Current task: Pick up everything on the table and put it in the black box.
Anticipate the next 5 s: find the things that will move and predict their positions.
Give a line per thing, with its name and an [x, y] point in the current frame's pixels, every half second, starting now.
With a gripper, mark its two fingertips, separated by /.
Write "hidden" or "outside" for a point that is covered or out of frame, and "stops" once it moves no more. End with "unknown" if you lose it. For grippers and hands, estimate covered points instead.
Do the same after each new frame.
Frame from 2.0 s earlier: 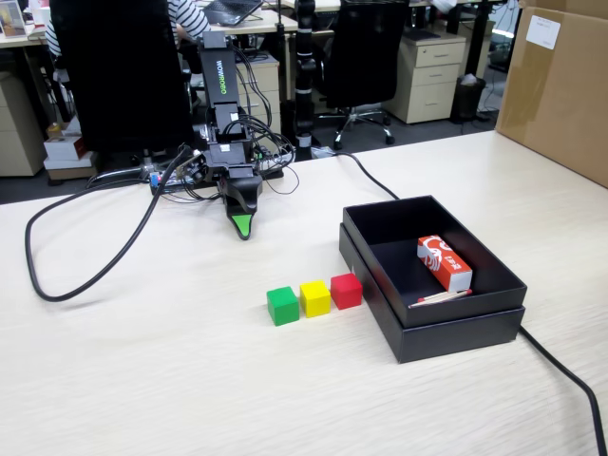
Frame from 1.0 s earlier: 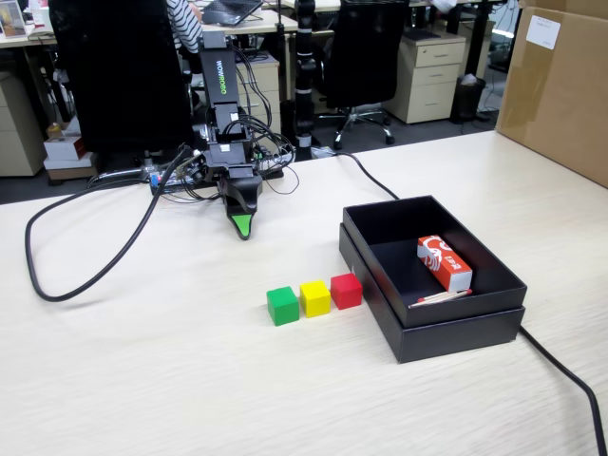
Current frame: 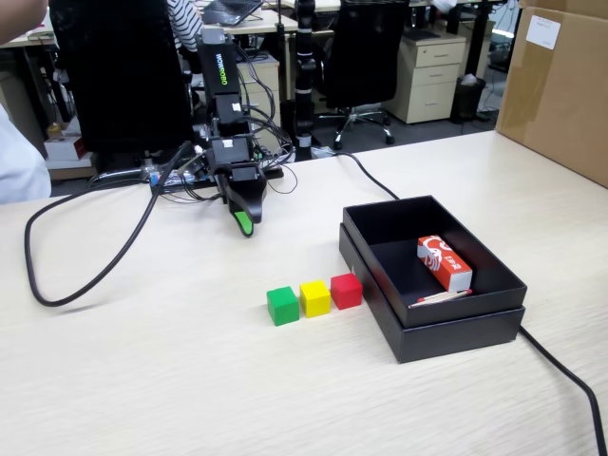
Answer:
red cube: [346, 291] [346, 291] [346, 291] [345, 290] [348, 271] [371, 193] [390, 205] [397, 242] [400, 253] stops
black robot gripper: [249, 236]/[257, 222] [293, 221]/[304, 218] [336, 258]/[355, 271] [338, 274]/[357, 293] [342, 270]/[354, 285] [363, 197]/[380, 205] [382, 207]/[400, 215] [385, 230]/[407, 238] [378, 224]/[408, 229] [351, 242]/[378, 251] [319, 264]/[339, 281]

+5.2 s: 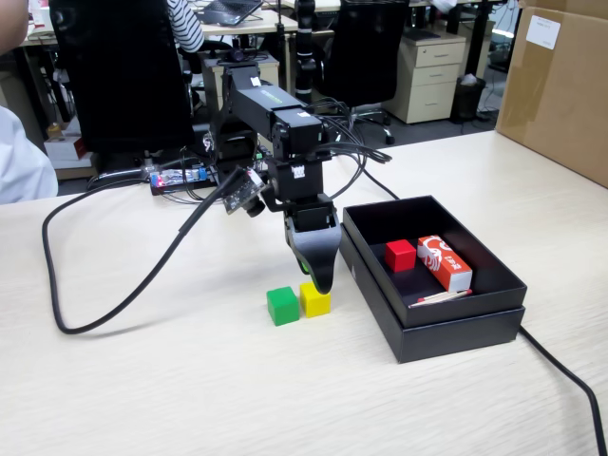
yellow cube: [314, 298] [314, 297] [318, 279] [359, 231] [404, 227] [405, 234] stops
green cube: [282, 306] [282, 306] [282, 306] [282, 306] [282, 306] [282, 306] [282, 306] [282, 306] [283, 304] [310, 276] [395, 223]
black robot gripper: [307, 274]/[324, 293] [308, 289]/[324, 310] [312, 278]/[323, 295] [354, 231]/[370, 245] [395, 226]/[417, 238] [371, 230]/[394, 241] [314, 227]/[331, 235] [285, 259]/[298, 274] [279, 294]/[291, 316] [305, 274]/[320, 290] [387, 221]/[412, 232]

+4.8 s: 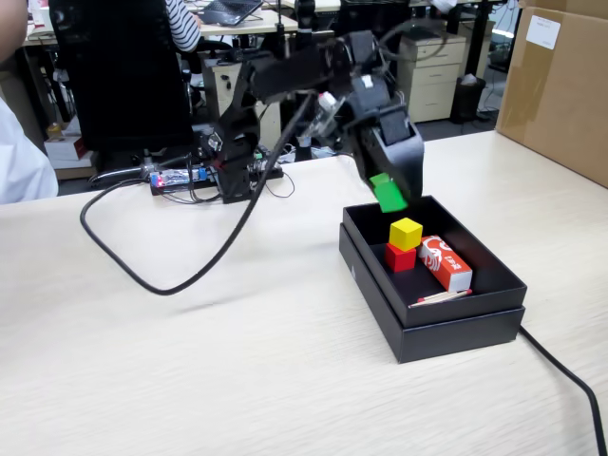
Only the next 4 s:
green cube: [392, 195] [397, 261] [396, 274] stops
black robot gripper: [385, 193]/[412, 203] [388, 257]/[413, 272] [371, 240]/[398, 247] [311, 177]/[329, 157] [244, 220]/[249, 211] [243, 236]/[247, 220] [243, 238]/[247, 214] stops

